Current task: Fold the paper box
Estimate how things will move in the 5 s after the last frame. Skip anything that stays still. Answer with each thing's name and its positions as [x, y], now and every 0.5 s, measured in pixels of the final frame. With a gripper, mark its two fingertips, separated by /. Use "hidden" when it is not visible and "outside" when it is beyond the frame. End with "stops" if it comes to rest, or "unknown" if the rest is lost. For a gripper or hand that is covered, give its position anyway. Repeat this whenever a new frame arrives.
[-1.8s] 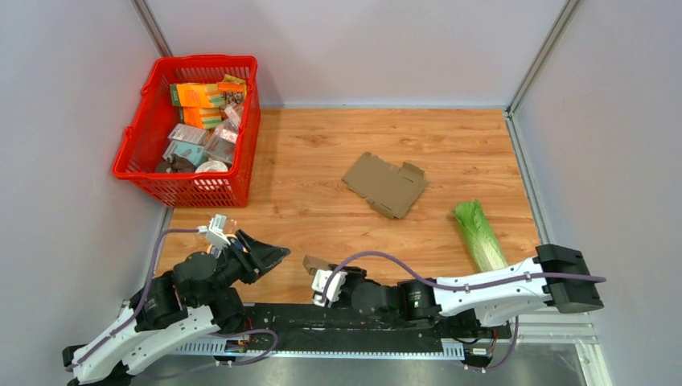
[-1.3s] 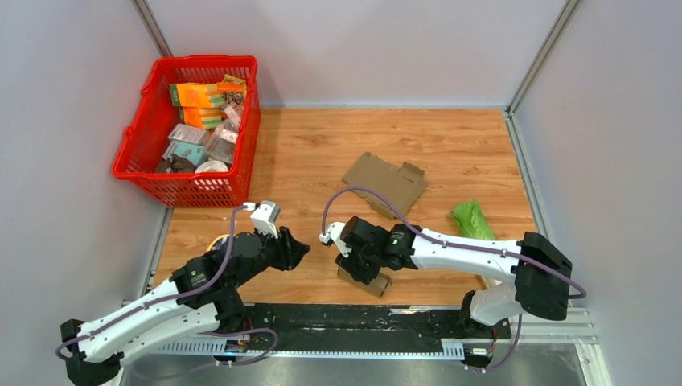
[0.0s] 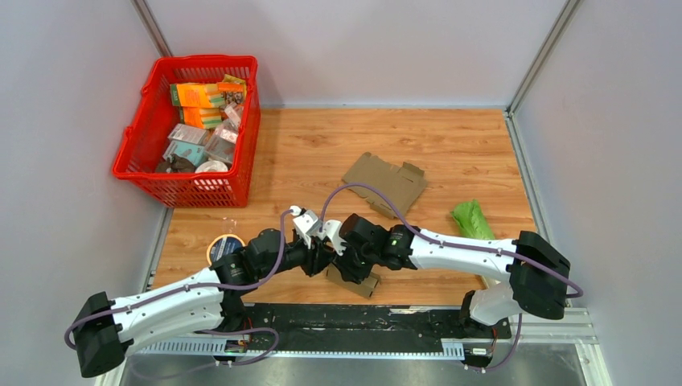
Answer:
robot's left gripper: [333, 249]/[338, 254] [319, 252]/[326, 259] [325, 253]/[331, 258] stops
robot's right gripper: [344, 278]/[348, 271] [343, 280]/[346, 272] [343, 280]/[346, 273] [343, 280]/[346, 272] [344, 280]/[347, 273] [344, 280]/[347, 273] [343, 275]/[346, 268] [339, 269]/[343, 262] [340, 267]/[346, 256] stops

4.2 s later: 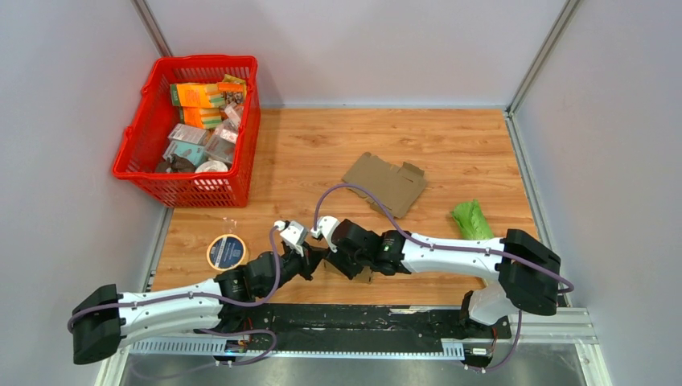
robot's right gripper: [340, 266]/[346, 256] [339, 267]/[348, 254] [339, 269]/[352, 252] [360, 261]/[385, 247] [377, 271]/[388, 266] [378, 268]/[382, 266] [378, 268]/[378, 268] [377, 271]/[377, 271] [367, 273]/[391, 275] [362, 259]/[379, 276] [367, 257]/[378, 275]

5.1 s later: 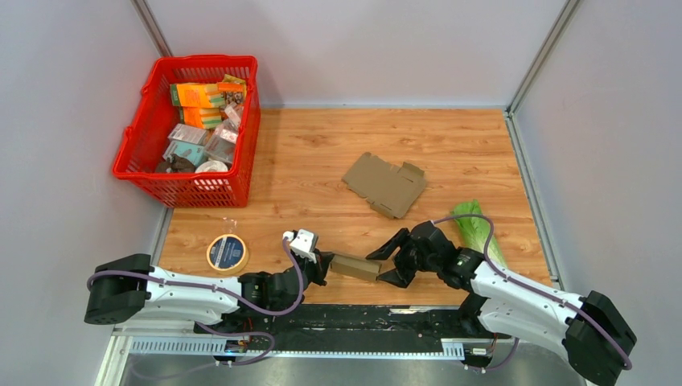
robot's left gripper: [333, 254]/[333, 254] [334, 253]/[334, 253] [338, 255]/[338, 255] [338, 255]/[338, 255] [334, 262]/[342, 266] [312, 262]/[320, 267] [337, 252]/[337, 252] [345, 259]/[345, 259] [349, 256]/[349, 256] [349, 256]/[349, 256] [341, 261]/[342, 262]
robot's right gripper: [367, 257]/[378, 275] [367, 255]/[381, 273] [365, 241]/[393, 245] [362, 251]/[394, 249] [362, 248]/[395, 248] [365, 250]/[398, 250] [369, 252]/[402, 251] [369, 251]/[402, 250] [387, 249]/[419, 249] [381, 254]/[413, 253] [373, 262]/[404, 257]

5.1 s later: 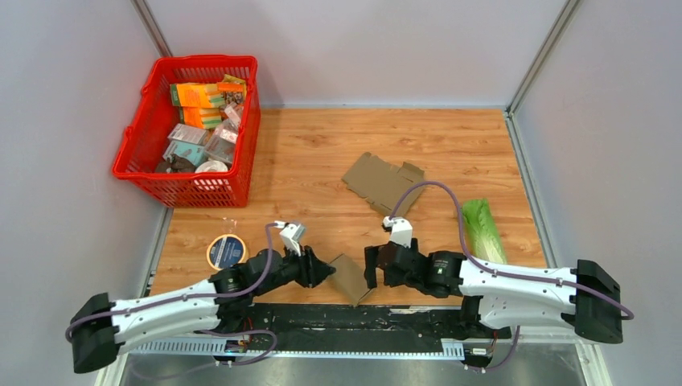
small folded cardboard box: [350, 279] [344, 284] [337, 279] [314, 227] [302, 194] [302, 189] stops
flat cardboard box blank: [385, 184] [385, 184] [385, 184] [385, 184] [385, 186] [385, 188] [383, 197] [378, 220] [377, 226] stops
robot's left gripper: [327, 263]/[335, 267] [308, 271]/[322, 275] [316, 262]/[324, 264] [295, 221]/[302, 220] [284, 167]/[300, 166] [307, 173]/[321, 175] [299, 241]/[311, 246] [303, 246]/[318, 251] [331, 242]/[344, 243] [341, 260]/[356, 254] [349, 250]/[362, 242]
robot's right gripper: [366, 275]/[396, 268] [359, 308]/[386, 304] [345, 280]/[362, 285] [320, 237]/[335, 241] [308, 166]/[332, 168] [372, 195]/[396, 186] [363, 224]/[371, 223] [361, 213]/[390, 214] [403, 235]/[419, 239] [404, 252]/[404, 253] [395, 255]/[395, 255]

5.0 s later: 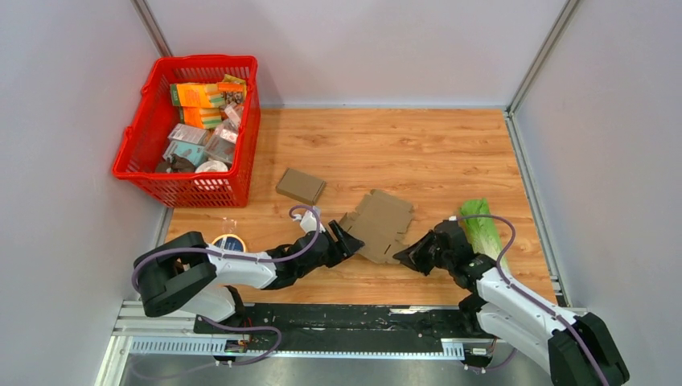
flat cardboard box blank: [377, 227] [374, 231] [363, 252] [355, 268] [353, 272] [358, 263] [365, 245] [358, 246] [361, 254] [355, 263] [353, 280]
robot's left gripper: [350, 249]/[363, 242] [358, 248]/[358, 248] [337, 253]/[337, 253] [324, 269]/[324, 269] [325, 270]/[325, 270] [322, 268]/[323, 270] [292, 235]/[306, 245] [313, 228]/[328, 236] [326, 229]/[326, 229] [314, 246]/[314, 246] [313, 262]/[313, 262]
robot's right gripper: [394, 256]/[394, 256] [380, 249]/[398, 265] [356, 240]/[372, 213] [344, 251]/[351, 220] [339, 257]/[346, 229] [342, 242]/[342, 242] [370, 220]/[370, 220] [374, 220]/[374, 220] [377, 231]/[379, 227] [358, 240]/[376, 215] [344, 252]/[346, 236]

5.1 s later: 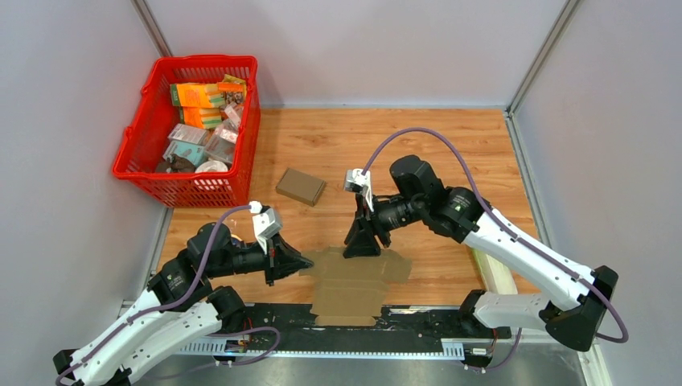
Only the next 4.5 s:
flat cardboard box blank: [353, 283] [353, 287] [350, 287] [348, 286] [351, 276] [350, 259] [348, 253] [345, 250] [348, 255] [358, 259]
robot's left gripper: [313, 262]/[313, 262] [310, 250]/[313, 260] [326, 244]/[326, 244] [332, 245]/[332, 245] [316, 236]/[319, 241] [306, 252]/[306, 252] [305, 234]/[305, 234] [317, 237]/[317, 237] [304, 240]/[307, 242] [319, 221]/[330, 227]
robot's right gripper: [345, 253]/[345, 242] [348, 259]/[348, 259] [348, 259]/[348, 259] [341, 254]/[341, 254] [347, 246]/[347, 246] [356, 227]/[356, 227] [352, 222]/[352, 222] [350, 221]/[350, 221] [352, 228]/[352, 228] [351, 235]/[351, 235]

